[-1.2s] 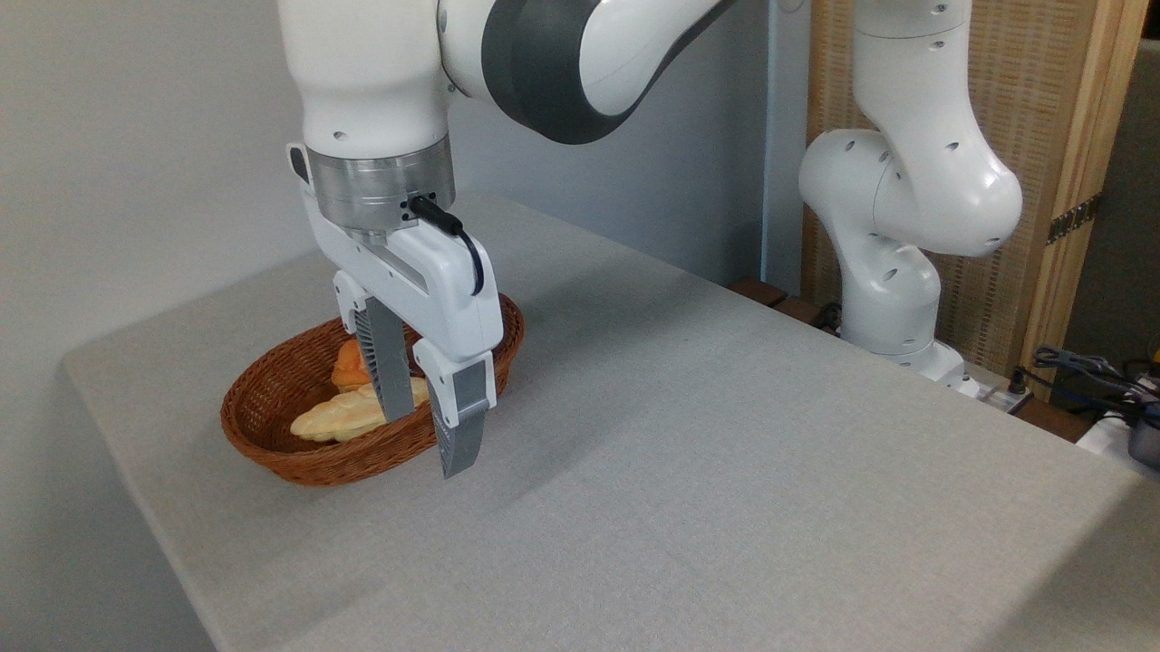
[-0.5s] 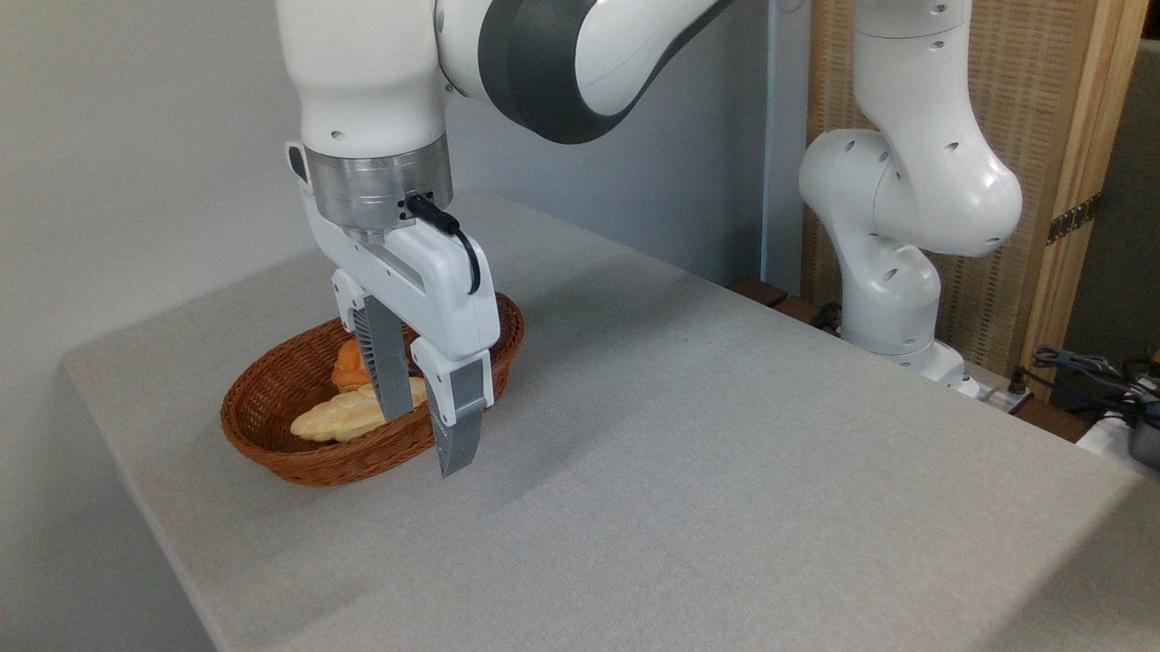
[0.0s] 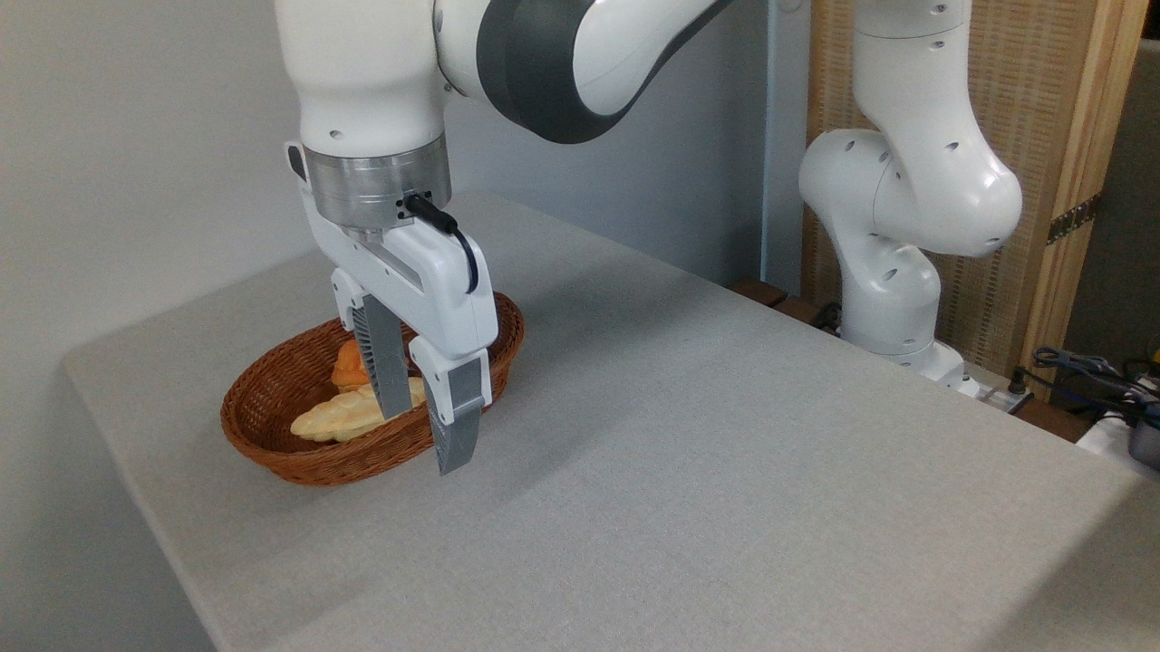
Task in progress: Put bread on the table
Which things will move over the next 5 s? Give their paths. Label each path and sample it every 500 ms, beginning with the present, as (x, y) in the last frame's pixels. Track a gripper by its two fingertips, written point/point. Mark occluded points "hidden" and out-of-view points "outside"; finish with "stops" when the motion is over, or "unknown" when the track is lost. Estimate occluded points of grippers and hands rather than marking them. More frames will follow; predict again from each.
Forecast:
round orange bread roll: (370, 369) (370, 369) (370, 369) (370, 369) (370, 369) (370, 369) (367, 371) (358, 363) (348, 352) (382, 392) (428, 446)
robot gripper: (395, 417)/(448, 471) (363, 375)/(423, 416) (330, 343)/(399, 368) (305, 349)/(386, 355) (322, 358)/(397, 358) (327, 368)/(402, 366) (327, 375)/(402, 376) (324, 360)/(389, 364) (321, 339)/(371, 346) (356, 377)/(405, 387) (400, 429)/(452, 443)

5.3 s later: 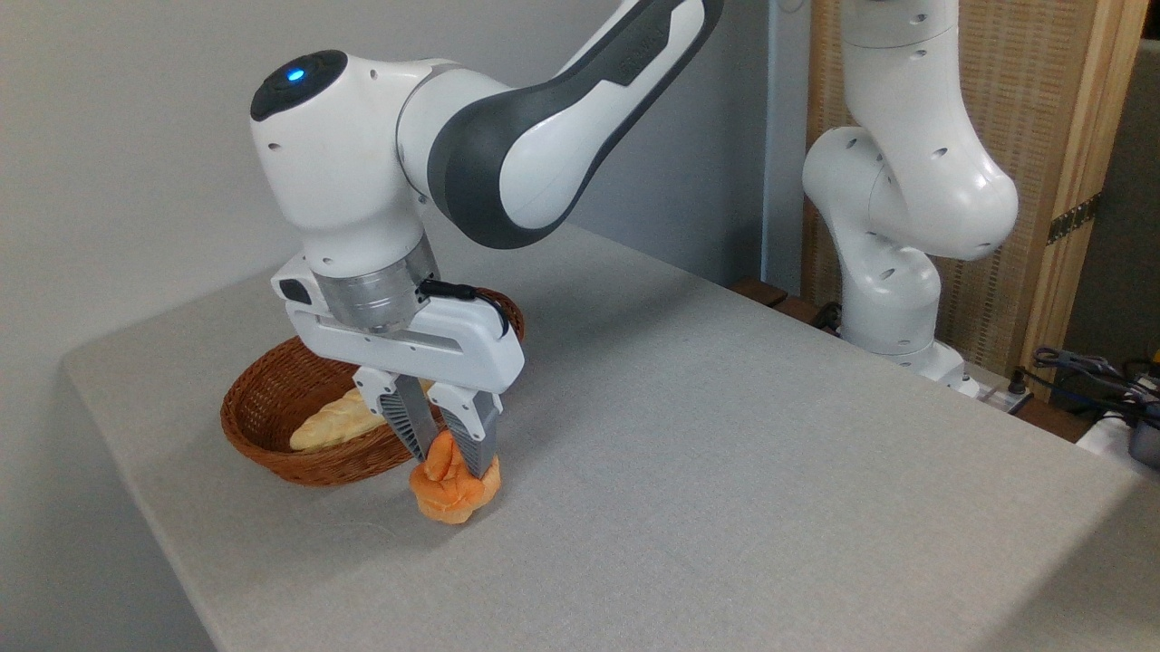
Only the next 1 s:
robot gripper: (426, 460)/(480, 476) (411, 462)/(491, 484) (386, 397)/(442, 440)

